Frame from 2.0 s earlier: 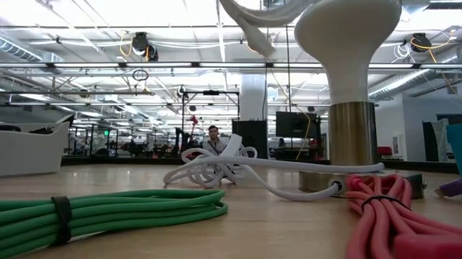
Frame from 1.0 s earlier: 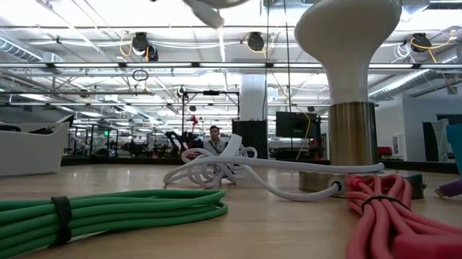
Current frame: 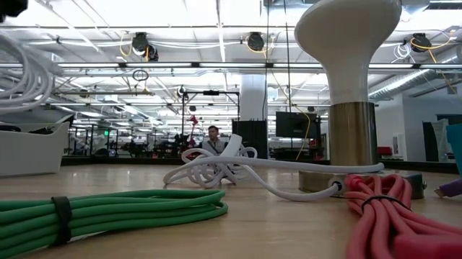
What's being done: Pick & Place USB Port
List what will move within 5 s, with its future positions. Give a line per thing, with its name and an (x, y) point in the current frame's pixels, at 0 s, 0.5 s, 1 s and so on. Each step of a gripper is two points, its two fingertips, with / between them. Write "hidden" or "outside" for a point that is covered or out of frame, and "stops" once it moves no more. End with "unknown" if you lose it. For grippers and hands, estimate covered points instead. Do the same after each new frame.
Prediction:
white coiled cable: (14, 75) (11, 96) (10, 110) (10, 120) (10, 120) (10, 120) (10, 120) (23, 121) (74, 123) (71, 122) (68, 121)
white plastic bin: (27, 150) (29, 150) (29, 150) (29, 150) (29, 150) (29, 150) (29, 150) (35, 149) (61, 148) stops
robot's left gripper: outside outside outside outside outside outside outside outside (38, 146)/(38, 146) (58, 122)/(58, 122) (91, 118)/(91, 118)

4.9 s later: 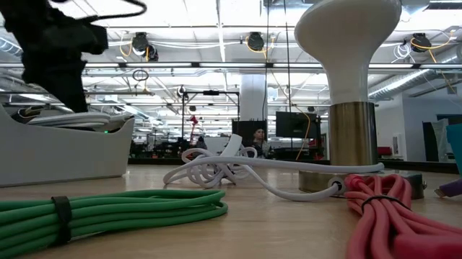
white coiled cable: (71, 122) (58, 119) (58, 121) (37, 122) (20, 124) (21, 124) (20, 124) hidden hidden hidden hidden
white plastic bin: (61, 148) (61, 148) (59, 148) (51, 145) (43, 142) (38, 142) (37, 142) (36, 143) (32, 144) (24, 146) (24, 148)
robot's left gripper: (87, 114)/(87, 114) (88, 136)/(88, 136) (70, 129)/(70, 129) (24, 134)/(24, 134) outside outside (54, 82)/(54, 82) outside outside outside outside

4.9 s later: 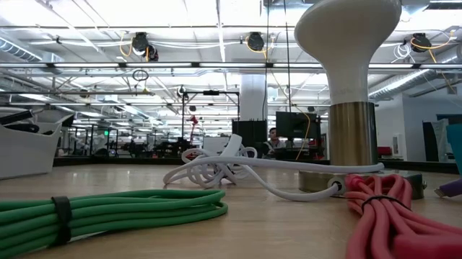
robot's left gripper: outside (16, 64)/(16, 64) (20, 126)/(20, 126) outside (109, 45)/(109, 45) (49, 2)/outside outside outside (68, 56)/(26, 7) (8, 157)/outside outside

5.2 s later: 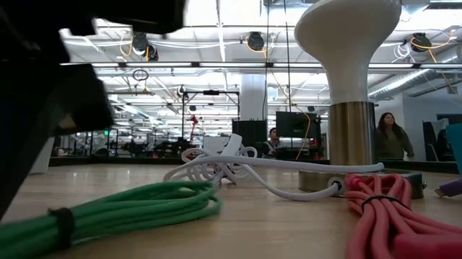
green bundled cable: (100, 219) (90, 219) (90, 219) (90, 219) (95, 217) (104, 144) (108, 39) hidden hidden hidden hidden
white lamp cord: (227, 167) (227, 167) (227, 167) (227, 167) (227, 167) (235, 161) (240, 158) (230, 168) stops
robot's left gripper: outside (15, 207)/(11, 206) (37, 96)/outside (100, 152)/(100, 124) (73, 255)/outside (92, 200)/(92, 200) outside outside outside outside outside

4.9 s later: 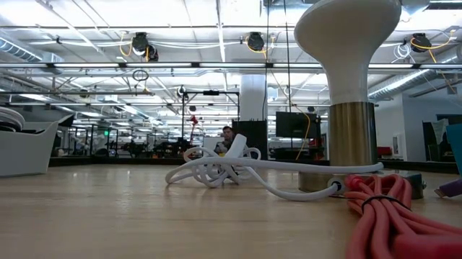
robot's right gripper: outside outside (405, 23)/(405, 23) outside outside outside outside outside outside outside outside/(357, 11)

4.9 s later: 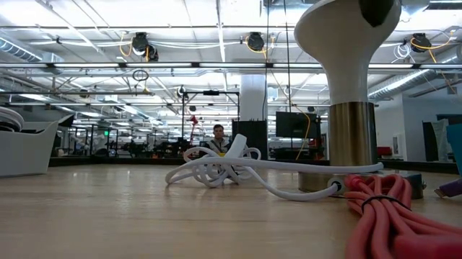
red bundled cable: (393, 219) (393, 219) (393, 219) (378, 216) (362, 213) (370, 229) (390, 248) (390, 248) (375, 245) (325, 227) (354, 216)
robot's right gripper: outside/(359, 3) (456, 112)/(371, 121) (412, 132)/(334, 137) (442, 226)/(364, 213) (400, 223)/(394, 222) (372, 68)/(372, 68) outside outside/(331, 54) outside/(407, 172) outside (420, 92)/(420, 92)

